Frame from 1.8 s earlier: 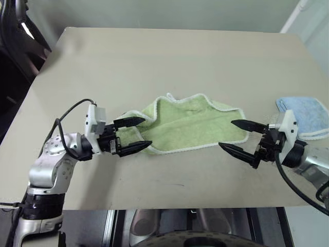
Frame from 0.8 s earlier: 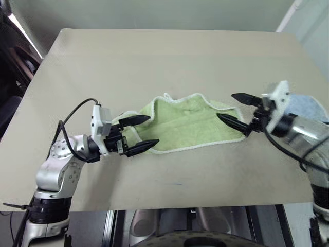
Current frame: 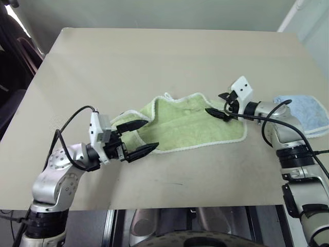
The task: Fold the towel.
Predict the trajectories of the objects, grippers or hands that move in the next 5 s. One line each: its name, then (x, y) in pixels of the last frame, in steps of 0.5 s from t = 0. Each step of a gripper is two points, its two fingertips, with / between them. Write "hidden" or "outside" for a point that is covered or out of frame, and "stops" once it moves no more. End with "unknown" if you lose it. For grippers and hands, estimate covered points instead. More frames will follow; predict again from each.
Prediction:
green towel: (179, 125) (180, 123) (180, 122) (180, 121) (180, 120) (179, 120) (179, 120) (180, 120) (178, 115) (178, 93) (177, 59)
left gripper: (149, 121)/(159, 144) (137, 111)/(149, 132) (126, 101)/(140, 119) (123, 94)/(135, 112) (133, 97)/(139, 116) (142, 100)/(142, 120) (147, 107)/(146, 126) (142, 113)/(144, 117) (133, 90)/(136, 94) (100, 63)/(102, 65) (87, 28)/(89, 29)
right gripper: (218, 95)/(205, 109) (216, 94)/(206, 103) (213, 93)/(208, 98) (211, 93)/(208, 95) (212, 94)/(209, 96) (212, 96)/(210, 98) (213, 96)/(210, 98) (213, 96)/(211, 98) (221, 84)/(217, 86) (256, 52)/(252, 54) (266, 26)/(263, 28)

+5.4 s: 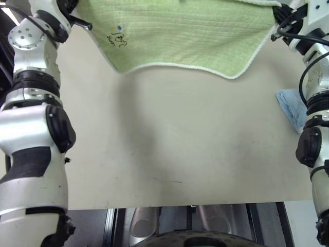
green towel: (176, 32) (180, 68) (176, 104) (172, 122) (171, 132) (176, 128) (175, 126) stops
left gripper: (78, 0)/(79, 0) (96, 46)/(99, 48) (93, 93)/(95, 94) (83, 116)/(85, 118) (81, 123)/(83, 124) (95, 104)/(97, 106) (98, 99)/(103, 105) (102, 95)/(108, 103) (94, 69)/(111, 86) (141, 83)/(148, 104) (171, 111)/(174, 135)
right gripper: (275, 6)/(272, 7) (272, 59)/(269, 61) (264, 113)/(260, 115) (260, 136)/(257, 137) (259, 147)/(256, 149) (260, 123)/(257, 125) (256, 120)/(250, 125) (252, 116)/(244, 124) (262, 112)/(248, 120) (256, 135)/(252, 131) (250, 147)/(246, 138)

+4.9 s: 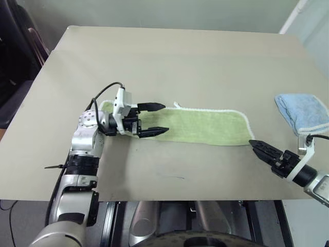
green towel: (175, 125) (175, 125) (176, 126) (180, 127) (200, 131) (208, 132) (198, 130) (185, 128) (183, 129) stops
left gripper: (166, 107)/(169, 129) (173, 112)/(177, 135) (176, 113)/(180, 136) (179, 109)/(183, 132) (181, 103)/(186, 126) (184, 102)/(190, 126) (186, 102)/(192, 126) (185, 102)/(192, 125) (185, 102)/(191, 125) (184, 101)/(191, 124) (184, 99)/(191, 122)
right gripper: (252, 149)/(249, 140) (249, 145)/(246, 137) (248, 141)/(245, 136) (250, 140)/(248, 138) (274, 147)/(272, 144) (277, 139)/(274, 136) (247, 135)/(244, 133) (213, 139)/(210, 139) (205, 137)/(200, 139) (206, 132)/(198, 137) (204, 128)/(199, 131)

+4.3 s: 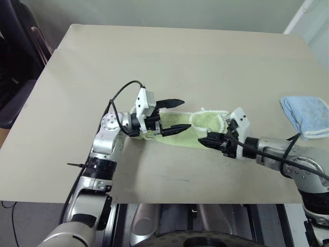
green towel: (182, 129) (182, 129) (182, 129) (182, 129) (182, 129) (182, 129) (182, 129) (181, 130) (179, 130) (176, 131) (176, 130)
left gripper: (185, 102)/(192, 125) (184, 100)/(191, 123) (183, 98)/(190, 121) (183, 99)/(190, 122) (191, 110)/(193, 122) (202, 123)/(202, 126) (205, 130)/(205, 132) (201, 127)/(202, 131) (163, 122)/(168, 127) (116, 116)/(126, 122) (117, 133)/(124, 129)
right gripper: (207, 134)/(197, 139) (205, 130)/(199, 133) (203, 125)/(200, 127) (201, 121)/(199, 122) (214, 113)/(210, 114) (223, 109)/(220, 110) (222, 112)/(220, 113) (223, 110)/(221, 111) (214, 111)/(209, 119) (203, 113)/(192, 130) (200, 110)/(189, 126)

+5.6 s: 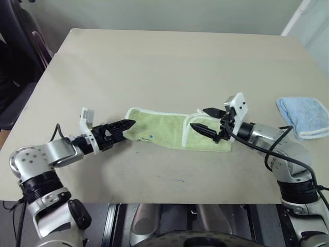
green towel: (178, 130) (176, 130) (176, 129) (194, 127) (199, 127) (200, 128) (203, 128) (220, 136) (217, 132) (215, 129) (214, 129)
left gripper: (129, 135)/(136, 121) (130, 136)/(138, 125) (133, 125)/(136, 122) (173, 113)/(175, 112) (194, 120)/(196, 119) (193, 120)/(196, 119) (196, 120)/(199, 119) (237, 149)/(240, 149) (234, 131)/(236, 131) (223, 113)/(225, 113) (222, 119)/(225, 118)
right gripper: (203, 110)/(190, 124) (206, 108)/(192, 121) (207, 111)/(194, 123) (223, 110)/(208, 122) (242, 108)/(225, 118) (242, 108)/(225, 118) (245, 109)/(227, 119) (280, 98)/(259, 109) (281, 97)/(260, 108) (277, 100)/(256, 111) (277, 102)/(256, 113)

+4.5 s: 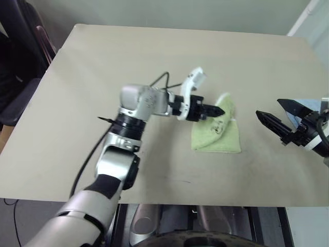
left gripper: (223, 113)/(225, 113) (222, 119)/(225, 118) (221, 124)/(224, 123) (228, 131)/(230, 131) (236, 135)/(241, 134) (208, 90)/(214, 102) (204, 110)/(204, 112) (213, 131)/(214, 133) (210, 140)/(210, 142) (204, 120)/(206, 139) (179, 104)/(183, 115)
right gripper: (277, 100)/(256, 111) (277, 102)/(256, 113) (277, 103)/(255, 114) (279, 103)/(257, 114) (280, 103)/(257, 113) (251, 100)/(243, 106) (215, 107)/(213, 109) (220, 123)/(217, 125) (222, 124)/(220, 125) (223, 115)/(220, 117) (235, 108)/(225, 118)

